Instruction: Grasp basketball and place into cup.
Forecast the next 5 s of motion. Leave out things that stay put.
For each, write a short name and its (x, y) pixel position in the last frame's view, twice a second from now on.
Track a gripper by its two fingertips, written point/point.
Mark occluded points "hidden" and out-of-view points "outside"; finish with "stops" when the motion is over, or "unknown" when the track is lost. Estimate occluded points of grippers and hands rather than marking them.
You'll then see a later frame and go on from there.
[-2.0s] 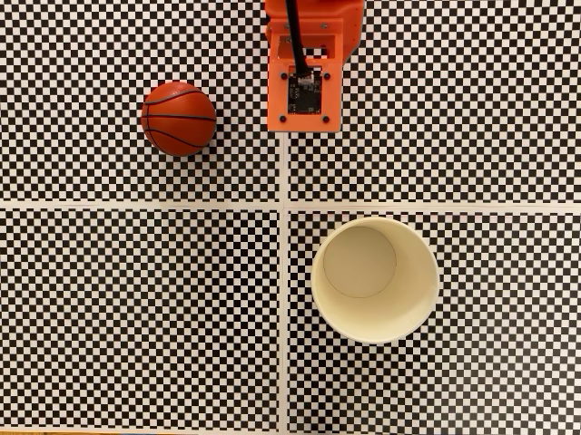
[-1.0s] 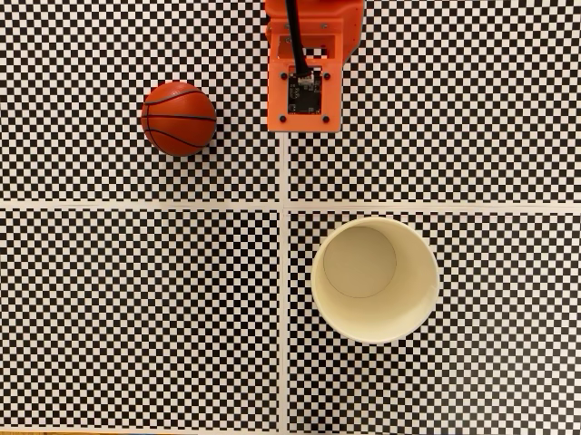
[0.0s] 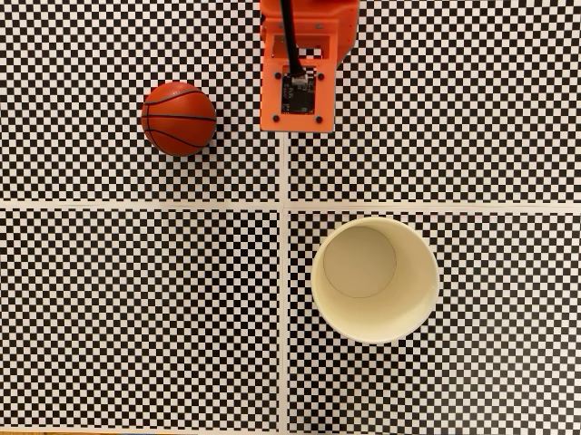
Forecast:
orange robot gripper: (290, 53)/(305, 53) (283, 65)/(300, 66) (244, 99)/(267, 104) (170, 143)/(202, 153) (134, 127)/(185, 139) (113, 111)/(195, 123) (124, 106)/(209, 118) (140, 108)/(223, 119) (146, 110)/(225, 120) (159, 112)/(222, 121) (159, 118)/(219, 125)

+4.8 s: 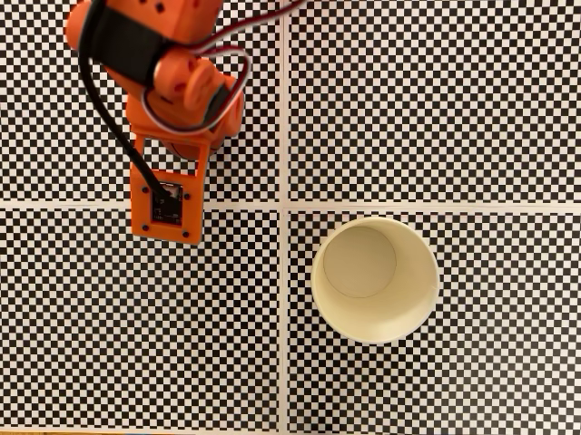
small orange basketball: (189, 121) (183, 121) (264, 136) (333, 158) (357, 211) (381, 263) (390, 289) (386, 287) (396, 301) (399, 308) (371, 304)
orange robot gripper: (163, 115)/(221, 123) (153, 121)/(217, 128) (229, 141)/(304, 141) (295, 166)/(379, 162) (319, 216)/(401, 212) (343, 266)/(423, 261) (352, 290)/(431, 286) (348, 287)/(427, 284) (357, 300)/(437, 295) (360, 305)/(440, 301) (320, 298)/(439, 295)

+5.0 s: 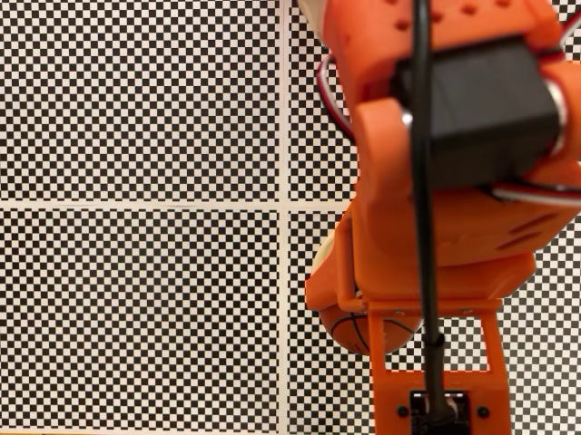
small orange basketball: (371, 304) (371, 282) stops
orange robot gripper: (320, 298)/(439, 295) (318, 301)/(448, 298) (302, 276)/(431, 277) (223, 158)/(326, 165) (214, 85)/(294, 94) (228, 87)/(297, 94) (242, 102)/(303, 106) (262, 113)/(306, 115) (276, 130)/(304, 132) (281, 149)/(301, 150) (275, 161)/(298, 163)

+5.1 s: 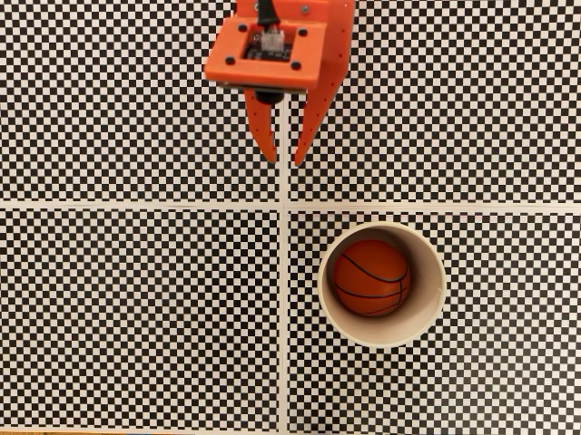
orange robot gripper: (274, 164)/(297, 166) (279, 178)/(300, 180) (284, 165)/(305, 167) (287, 134)/(306, 136) (285, 92)/(303, 93) (282, 64)/(298, 65) (282, 55)/(297, 56) stops

